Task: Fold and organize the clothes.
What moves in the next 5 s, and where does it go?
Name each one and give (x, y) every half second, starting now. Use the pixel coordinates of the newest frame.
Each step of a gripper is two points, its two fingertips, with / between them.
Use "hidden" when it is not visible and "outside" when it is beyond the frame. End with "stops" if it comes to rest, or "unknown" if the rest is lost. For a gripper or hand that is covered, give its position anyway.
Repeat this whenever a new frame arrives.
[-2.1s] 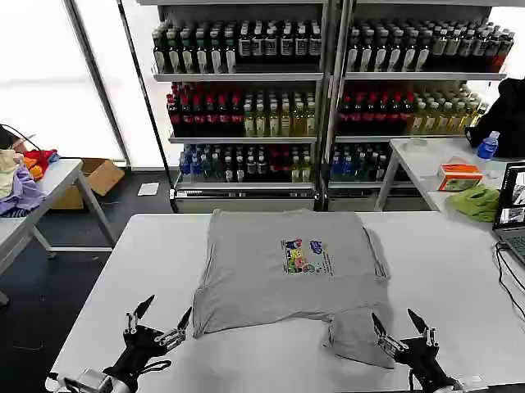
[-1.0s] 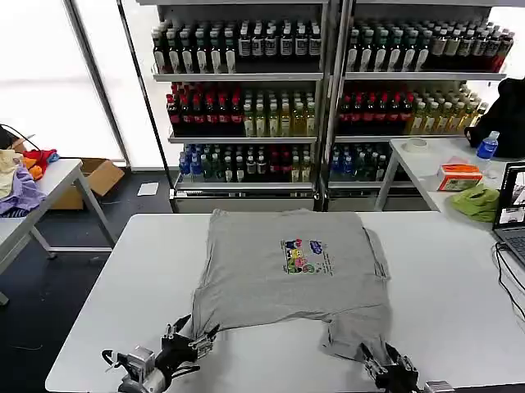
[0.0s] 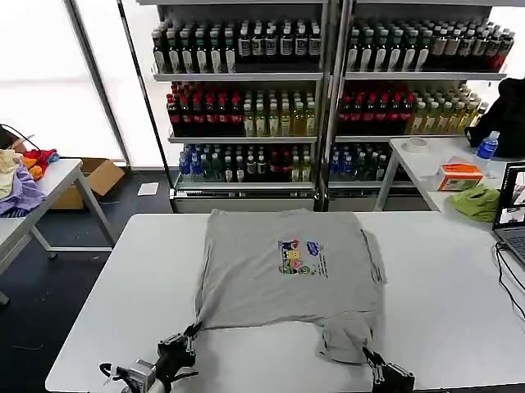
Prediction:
gray printed shirt: (293, 275) (286, 286) (283, 286) (282, 277) (278, 264) (277, 264) (278, 264) (279, 264) (279, 265) (276, 269) (271, 283)
robot's left gripper: (200, 324)/(200, 324) (192, 337)/(192, 337) (189, 328)/(189, 328) (200, 302)/(200, 302) (189, 273)/(212, 281) (175, 260)/(200, 265) (184, 282)/(209, 288) (205, 298)/(206, 298) (205, 299)/(205, 299) (195, 305)/(195, 305) (184, 325)/(184, 325)
robot's right gripper: (362, 353)/(362, 353) (357, 371)/(357, 371) (358, 326)/(358, 326) (360, 271)/(360, 271) (331, 253)/(357, 250) (336, 250)/(362, 247) (345, 280)/(372, 278) (360, 293)/(360, 293) (359, 294)/(359, 294) (355, 299)/(355, 299) (356, 326)/(356, 326)

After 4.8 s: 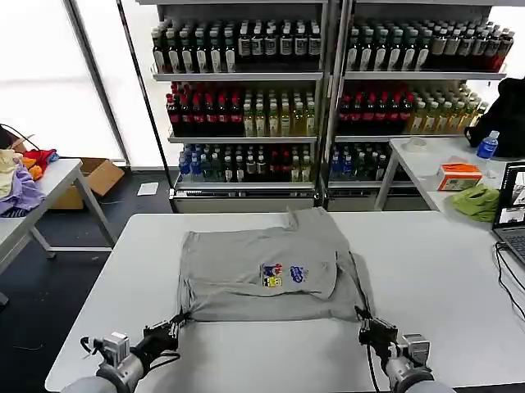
gray printed shirt: (273, 273) (267, 298) (263, 304) (263, 304) (263, 304) (263, 304) (263, 304) (263, 304) (263, 302) (264, 302) (265, 307)
robot's left gripper: (189, 315)/(189, 315) (169, 344)/(170, 345) (132, 333)/(162, 341) (138, 290)/(165, 299) (157, 264)/(180, 270) (163, 252)/(185, 257) (175, 258)/(179, 259) (180, 263)/(181, 264) (181, 256)/(182, 256) (174, 249)/(175, 249) (168, 264)/(169, 265)
robot's right gripper: (355, 312)/(355, 312) (356, 342)/(358, 342) (351, 320)/(382, 314) (346, 269)/(371, 260) (321, 235)/(341, 228) (313, 229)/(332, 223) (316, 228)/(316, 228) (312, 231)/(312, 231) (315, 218)/(315, 218) (324, 223)/(324, 223) (345, 263)/(345, 263)

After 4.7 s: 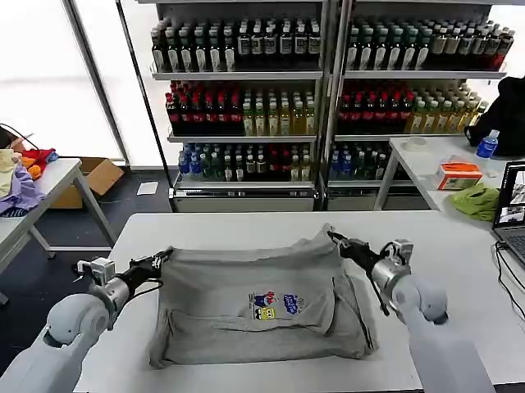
gray printed shirt: (264, 303) (265, 310) (266, 317) (267, 323) (267, 323) (267, 323) (265, 322) (221, 317) (201, 313) (215, 309) (227, 314)
robot's left gripper: (172, 252)/(173, 252) (166, 280)/(167, 281) (143, 306)/(169, 317) (131, 300)/(163, 307) (145, 316)/(176, 317) (169, 324)/(169, 324) (175, 326)/(175, 326) (131, 297)/(131, 297) (90, 264)/(90, 264) (204, 265)/(204, 265) (256, 297)/(280, 299)
robot's right gripper: (330, 236)/(330, 236) (351, 283)/(351, 283) (352, 312)/(379, 309) (383, 292)/(414, 287) (383, 298)/(416, 292) (383, 298)/(416, 293) (382, 293)/(415, 290) (374, 288)/(407, 283) (370, 291)/(402, 286) (372, 298)/(404, 293) (374, 303)/(407, 299)

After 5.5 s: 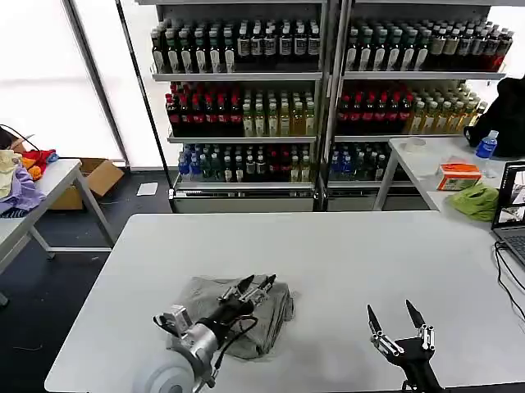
gray printed shirt: (235, 315) (235, 315) (235, 315) (235, 315) (234, 316) (216, 309) (141, 277) (121, 268) (185, 287) (226, 293) (226, 293)
robot's left gripper: (254, 279)/(278, 279) (189, 292)/(215, 294) (180, 308)/(206, 311) (184, 301)/(203, 303) (197, 303)/(198, 303) (187, 296)/(188, 296) (118, 259)/(118, 259) (117, 241)/(117, 241) (218, 282)/(242, 282) (272, 280)/(296, 280) (202, 241)/(229, 243)
robot's right gripper: (368, 304)/(401, 299) (362, 304)/(394, 298) (365, 305)/(397, 300) (362, 308)/(395, 303) (363, 307)/(395, 303) (366, 304)/(398, 300) (365, 301)/(397, 298) (363, 301)/(394, 298) (360, 308)/(392, 305) (339, 306)/(369, 304) (277, 289)/(302, 289)

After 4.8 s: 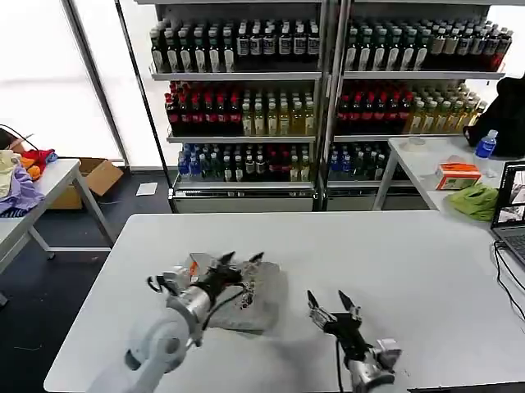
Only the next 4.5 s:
gray printed shirt: (226, 293) (226, 293) (227, 293) (275, 290) (297, 289) stops
robot's left gripper: (242, 255)/(267, 256) (170, 239)/(199, 243) (160, 246)/(189, 252) (164, 253)/(193, 259) (166, 257)/(194, 264) (159, 260)/(188, 266) (148, 273)/(178, 278) (147, 273)/(176, 277) (135, 268)/(167, 271) (127, 265)/(159, 267)
robot's right gripper: (307, 291)/(334, 290) (260, 295)/(260, 295) (263, 297)/(263, 297) (309, 290)/(310, 290) (332, 277)/(356, 272) (312, 253)/(338, 248) (299, 271)/(324, 268) (311, 245)/(339, 244) (379, 260)/(410, 260) (405, 268)/(438, 268)

